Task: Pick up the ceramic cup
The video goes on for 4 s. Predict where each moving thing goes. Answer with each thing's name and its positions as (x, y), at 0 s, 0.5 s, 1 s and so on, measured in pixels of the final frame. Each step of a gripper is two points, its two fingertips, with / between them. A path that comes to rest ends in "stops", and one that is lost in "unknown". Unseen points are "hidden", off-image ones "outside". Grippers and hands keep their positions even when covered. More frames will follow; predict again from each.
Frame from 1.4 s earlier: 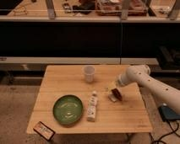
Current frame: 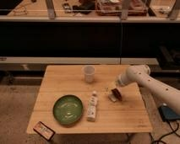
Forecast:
translucent plastic cup: (89, 74) (89, 74) (89, 74) (89, 74) (89, 74) (89, 74) (90, 74) (92, 72) (93, 70)
robot's right gripper: (119, 82)/(107, 89) (119, 82)/(107, 89) (117, 79)/(105, 86) (109, 64)/(96, 69) (104, 63)/(91, 66) (100, 68)/(87, 70) (95, 71)/(90, 72) (93, 69)/(93, 69) (97, 69)/(97, 69)

